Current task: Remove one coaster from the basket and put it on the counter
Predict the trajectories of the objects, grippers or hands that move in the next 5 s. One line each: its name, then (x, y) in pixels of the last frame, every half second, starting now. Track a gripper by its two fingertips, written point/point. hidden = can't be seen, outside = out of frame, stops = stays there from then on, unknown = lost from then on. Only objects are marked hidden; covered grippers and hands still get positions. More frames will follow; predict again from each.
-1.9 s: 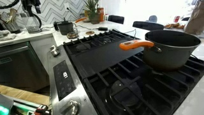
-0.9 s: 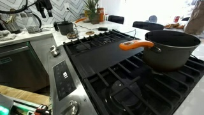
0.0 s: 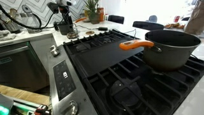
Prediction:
round wooden coaster: (72, 35) (72, 35) (72, 35) (72, 35) (72, 35) (72, 35) (72, 35) (72, 35) (72, 34) (71, 32) (70, 31)
gripper: (71, 28)/(67, 24) (73, 28)/(68, 24) (76, 32)/(72, 28) (74, 34)/(71, 30) (74, 34)/(71, 30) (73, 35)/(71, 31) (74, 36)/(71, 32) (74, 35)/(72, 32) (75, 34)/(72, 31) (73, 30)/(70, 26) (71, 28)/(67, 23)

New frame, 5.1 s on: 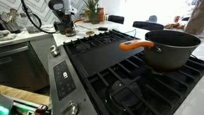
round wooden coaster: (69, 31) (68, 31) (66, 30) (65, 30) (63, 30) (63, 29) (63, 29) (64, 31) stops
black wire basket: (70, 31) (69, 31) (68, 31) (67, 31) (65, 30) stops
gripper: (71, 28)/(66, 23) (70, 29)/(64, 23) (69, 27)/(64, 21) (65, 26)/(59, 18) (64, 26)/(59, 18) (65, 27)/(61, 18) (63, 24)/(60, 16) (63, 23)/(60, 15) (64, 26)/(60, 18) (65, 28)/(62, 21) (65, 31)/(62, 25)

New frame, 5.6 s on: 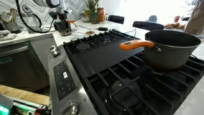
round wooden coaster: (65, 33) (65, 33) (66, 33) (65, 33) (64, 34) (66, 36) (69, 38) (71, 38) stops
black wire basket: (65, 31) (65, 31) (65, 31) (65, 31) (64, 32) (66, 34) (69, 37) (71, 36) stops
gripper: (68, 32)/(65, 29) (70, 31)/(65, 28) (72, 31)/(68, 30) (70, 31)/(69, 31) (69, 32)/(69, 32) (69, 35)/(69, 34) (74, 37)/(74, 37) (76, 36)/(76, 36) (77, 36)/(76, 36) (77, 33)/(73, 34) (68, 29)/(63, 28)

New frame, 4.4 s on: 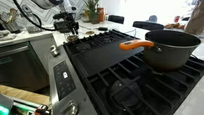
gripper: (78, 34)/(74, 35) (70, 29)/(64, 29) (67, 27)/(62, 26) (67, 29)/(64, 28) (70, 30)/(69, 30) (72, 33)/(71, 33) (72, 34)/(71, 34) (72, 34)/(71, 35) stops

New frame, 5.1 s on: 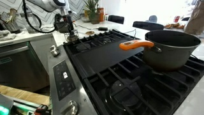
round wooden coaster: (72, 38) (72, 37) (71, 36) (70, 35) (70, 35) (70, 35) (70, 35) (71, 34) (72, 33) (73, 31) (73, 29)
gripper: (73, 35)/(72, 36) (74, 35)/(72, 36) (70, 32)/(69, 34) (68, 29)/(68, 32) (69, 29)/(68, 33) (68, 29)/(68, 34) (69, 29)/(68, 34) (70, 31)/(70, 33) (71, 31)/(71, 32) (71, 29)/(71, 30) (71, 26)/(71, 26)

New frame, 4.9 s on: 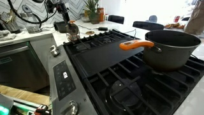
round wooden coaster: (73, 29) (74, 25) (73, 26) (74, 23) (77, 15) (79, 19) (79, 19) (76, 20) (76, 22) (77, 24) (77, 26)
gripper: (71, 27)/(71, 27) (73, 22)/(73, 22) (71, 24)/(71, 25) (72, 19)/(71, 19) (75, 11)/(74, 12) (78, 16)/(78, 17) (78, 17)/(77, 18) (75, 18)/(75, 19) (75, 20)/(75, 21) (75, 22)/(75, 23) (76, 24)/(76, 25)

